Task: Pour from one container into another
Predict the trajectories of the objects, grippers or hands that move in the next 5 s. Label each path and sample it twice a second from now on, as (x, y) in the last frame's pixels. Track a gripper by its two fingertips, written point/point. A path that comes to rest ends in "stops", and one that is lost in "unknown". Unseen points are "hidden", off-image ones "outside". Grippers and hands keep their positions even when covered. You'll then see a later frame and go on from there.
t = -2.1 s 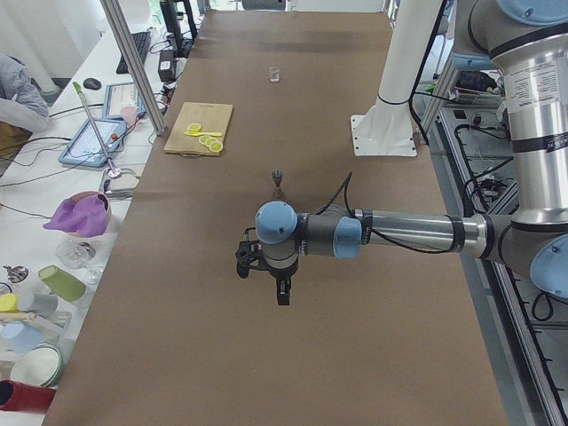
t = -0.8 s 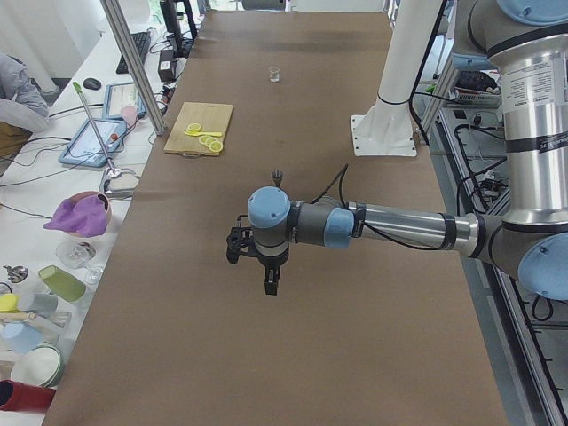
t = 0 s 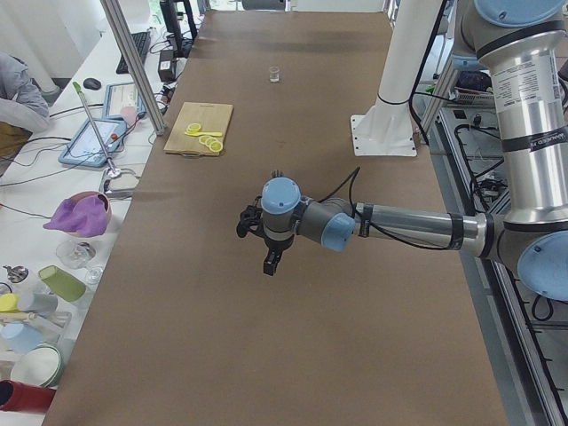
robot's left gripper: (272, 271)/(283, 245) (279, 251)/(297, 231) (285, 232)/(306, 216) (291, 223)/(310, 209) (293, 208)/(309, 194) (293, 199)/(308, 184) (306, 196)/(319, 182) (310, 192)/(322, 178) (308, 191)/(317, 177) (296, 189)/(304, 174) (281, 190)/(289, 176)
robot's right gripper: (283, 7)/(287, 1) (282, 4)/outside (279, 5)/outside (273, 10)/(272, 4) (269, 25)/(264, 19) (271, 34)/(265, 27) (274, 37)/(264, 31) (281, 38)/(268, 33) (285, 39)/(270, 35) (281, 42)/(270, 40) (282, 47)/(266, 44)

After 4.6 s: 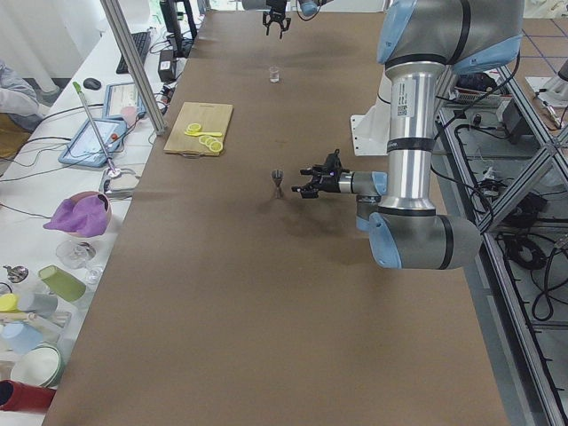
steel jigger: (278, 184) (278, 184) (278, 184) (278, 184) (277, 183) (273, 173) (268, 163) (263, 152) (256, 140) (248, 128) (240, 115)
robot's left gripper: (292, 189)/(300, 173) (280, 192)/(288, 177) (277, 195)/(283, 180) (269, 193)/(275, 177) (266, 191)/(271, 177) (265, 187)/(267, 183) (263, 180)/(264, 177) (255, 156)/(256, 153) (245, 138)/(247, 136) (235, 128)/(237, 126) (231, 119)/(234, 117)
robot's right gripper: (281, 43)/(269, 40) (283, 48)/(267, 45) (283, 52)/(267, 49) (282, 55)/(266, 53) (281, 63)/(265, 61) (283, 67)/(267, 66) (285, 71)/(269, 70) (286, 74)/(270, 73) (286, 77)/(270, 75) (283, 79)/(267, 77) (282, 79)/(266, 77)

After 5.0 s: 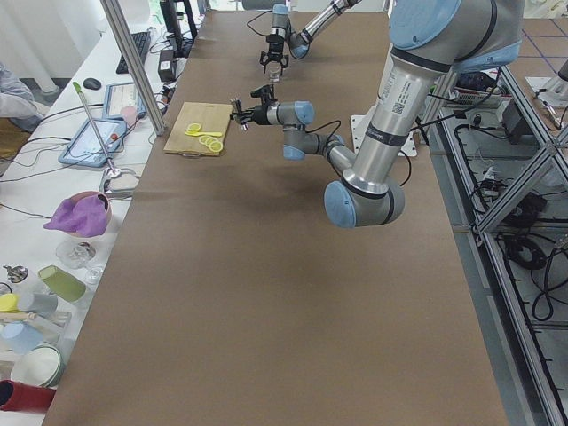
steel jigger: (240, 114) (246, 112) (252, 110) (263, 105) (276, 97) (280, 96) (285, 94) (287, 93) (285, 95) (282, 97) (280, 99)
small clear glass cup: (274, 75) (274, 75) (274, 75) (274, 75) (274, 75) (275, 75) (275, 75) (273, 72) (265, 65) (257, 57) (252, 53)
robot's left gripper: (231, 118)/(234, 116) (237, 111)/(240, 109) (241, 109)/(244, 107) (258, 108)/(261, 106) (270, 98)/(273, 96) (274, 90)/(277, 89) (278, 91)/(282, 90) (281, 94)/(284, 92) (279, 98)/(283, 96) (274, 101)/(277, 99) (273, 100)/(277, 99)
robot's right gripper: (281, 79)/(266, 77) (281, 80)/(265, 78) (280, 80)/(266, 78) (281, 80)/(267, 78) (281, 81)/(268, 79) (281, 82)/(269, 80) (280, 83)/(271, 82) (279, 81)/(271, 80) (275, 70)/(266, 70) (266, 63)/(257, 63) (254, 62)/(245, 61)

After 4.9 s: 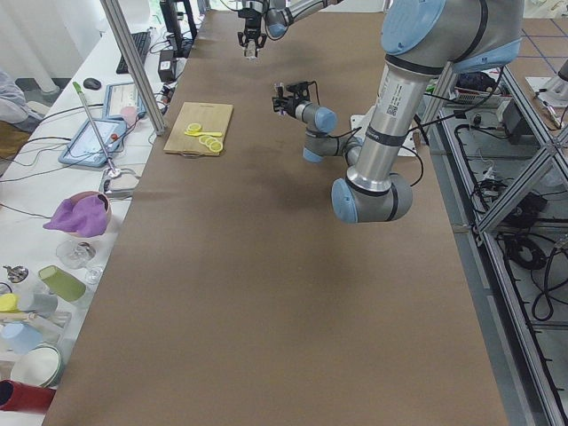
small clear glass cup: (251, 51) (257, 56) (263, 61) (268, 66) (276, 68) (285, 69) stops
robot's right gripper: (256, 61)/(247, 61) (254, 63)/(244, 62) (259, 70)/(249, 69) (274, 77)/(263, 76) (289, 76)/(278, 75) (294, 78)/(283, 77) stops

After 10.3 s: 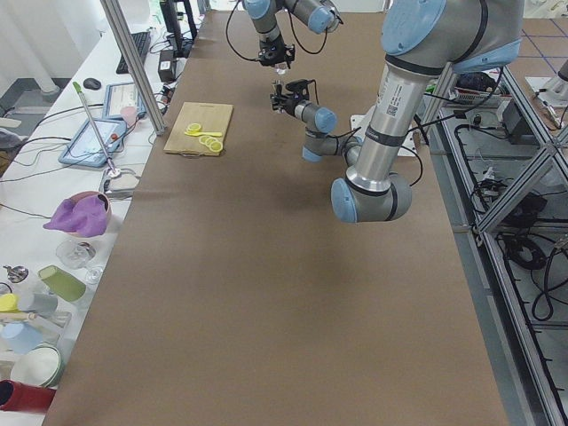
steel jigger: (279, 97) (279, 97) (279, 97) (279, 97) (279, 97) (278, 97) (277, 100) (272, 116) (266, 131) (259, 145) (252, 159)
small clear glass cup: (280, 67) (280, 67) (278, 65) (275, 59) (271, 53) (270, 46) (270, 40) (269, 41) (269, 44) (269, 50) (269, 56)
robot's left gripper: (272, 97)/(275, 96) (271, 97)/(275, 96) (271, 97)/(275, 96) (271, 97)/(275, 96) (271, 97)/(275, 96) (271, 97)/(275, 96) (270, 99)/(274, 97) (265, 114)/(269, 113) (258, 135)/(261, 133) (251, 151)/(254, 149) (243, 162)/(247, 159)
robot's right gripper: (289, 71)/(278, 74) (289, 72)/(278, 74) (287, 70)/(276, 73) (282, 67)/(270, 69) (278, 63)/(266, 63) (276, 53)/(265, 53) (275, 51)/(264, 50) (274, 53)/(263, 51) (273, 54)/(263, 51) (273, 61)/(263, 58) (273, 67)/(264, 64)

